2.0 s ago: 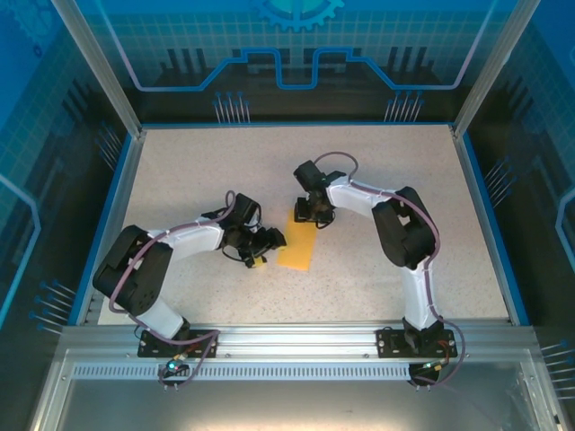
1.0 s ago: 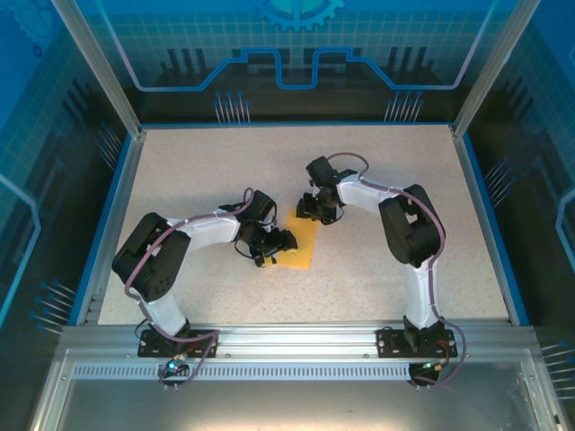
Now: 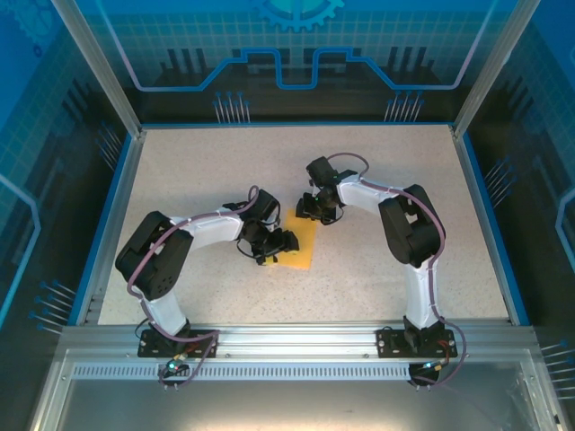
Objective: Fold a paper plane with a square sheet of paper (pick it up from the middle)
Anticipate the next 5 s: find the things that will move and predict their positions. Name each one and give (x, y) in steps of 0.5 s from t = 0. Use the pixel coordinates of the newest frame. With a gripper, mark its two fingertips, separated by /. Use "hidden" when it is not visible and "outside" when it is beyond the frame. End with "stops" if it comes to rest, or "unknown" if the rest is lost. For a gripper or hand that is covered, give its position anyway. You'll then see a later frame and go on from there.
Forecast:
robot's left gripper: (276, 261)/(295, 254) (280, 261)/(299, 253) (284, 256)/(300, 250) (274, 257)/(293, 252) (265, 255)/(282, 248) (246, 258)/(260, 247) (244, 258)/(258, 246) (244, 258)/(258, 246) (250, 255)/(264, 243) (249, 254)/(262, 242) (246, 254)/(260, 240)
robot's right gripper: (301, 218)/(313, 220) (301, 218)/(313, 220) (301, 218)/(313, 220) (300, 217)/(312, 220) (293, 219)/(310, 215) (279, 245)/(302, 235) (282, 255)/(305, 244) (285, 253)/(304, 245) (286, 250)/(304, 245) (282, 256)/(305, 245) (289, 254)/(305, 246)

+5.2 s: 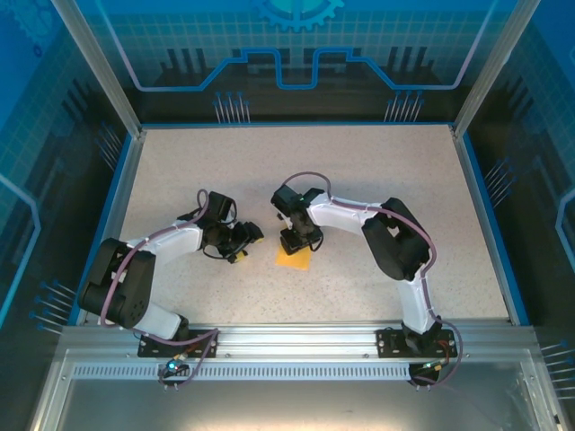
robot's left gripper: (246, 254)/(260, 240) (248, 254)/(262, 241) (263, 252)/(275, 241) (264, 255)/(276, 246) (259, 258)/(273, 248) (262, 259)/(277, 250) (267, 259)/(283, 249) (269, 260)/(284, 250) (269, 260)/(285, 250) stops
robot's right gripper: (292, 251)/(304, 245) (295, 250)/(304, 246) (294, 248)/(303, 246) (288, 246)/(297, 244) (288, 222)/(301, 220) (295, 223)/(309, 220) stops

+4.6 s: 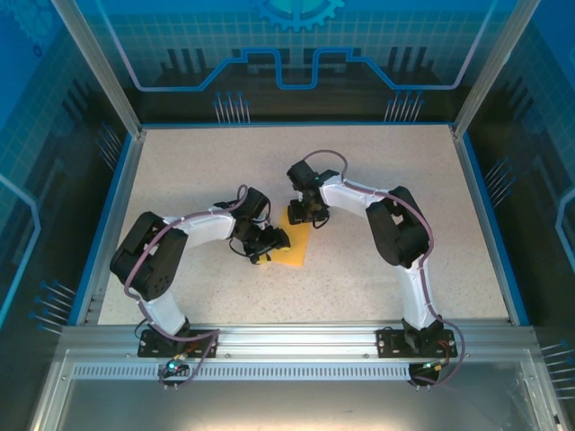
robot's left gripper: (270, 260)/(287, 251) (272, 259)/(289, 251) (275, 255)/(290, 248) (274, 252)/(287, 247) (274, 251)/(283, 248) (280, 249)/(292, 244) (286, 256)/(300, 249) (280, 251)/(291, 242) (285, 241)/(293, 234) (282, 246)/(286, 243) (276, 248)/(277, 248)

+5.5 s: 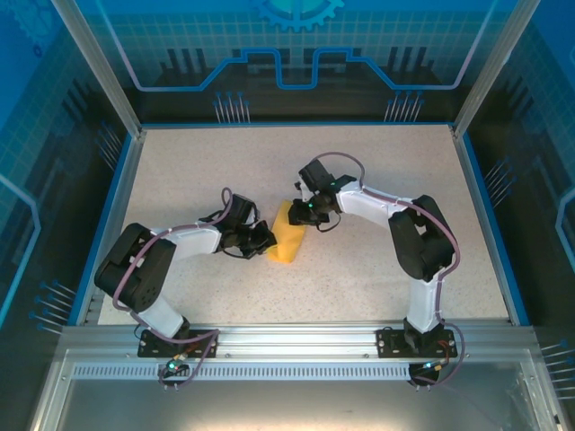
robot's left gripper: (275, 245)/(275, 245) (277, 248)/(283, 243) (285, 241)/(292, 234) (288, 240)/(298, 231) (290, 240)/(298, 232) (290, 241)/(297, 234) (290, 240)/(296, 234) (290, 241)/(296, 235) (291, 239)/(297, 234) (295, 240)/(300, 236) (294, 246)/(297, 243)
robot's right gripper: (292, 223)/(299, 223) (297, 231)/(303, 232) (299, 234)/(305, 235) (299, 234)/(305, 235) (301, 231)/(308, 233) (302, 225)/(310, 227) (301, 236)/(308, 237) stops

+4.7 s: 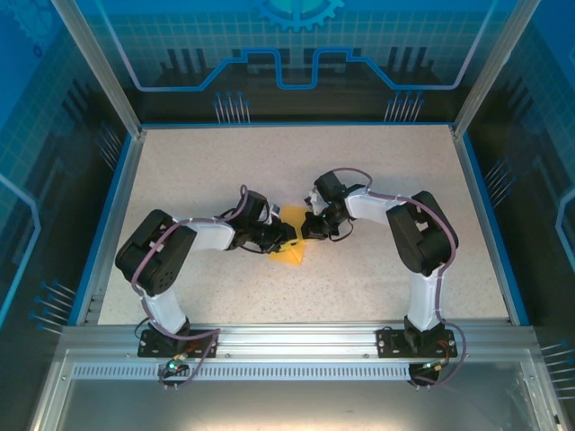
robot's right gripper: (303, 239)/(304, 239) (303, 238)/(304, 239) (301, 238)/(302, 238) (300, 238)/(302, 238) (301, 238)/(302, 238) (300, 238)/(302, 238) (297, 237)/(303, 237) (302, 233)/(306, 233) (291, 252)/(293, 252) (293, 259)/(295, 259) (293, 259)/(295, 259)

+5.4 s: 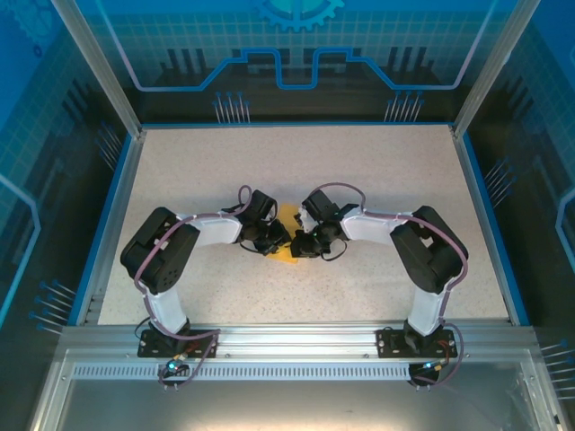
robot's right gripper: (293, 256)/(295, 256) (292, 260)/(294, 261) (293, 261)/(294, 261) (293, 261)/(295, 261) (291, 237)/(294, 237) (293, 244)/(295, 244) (298, 237)/(300, 237) (298, 237)/(299, 238) (292, 256)/(293, 256) stops

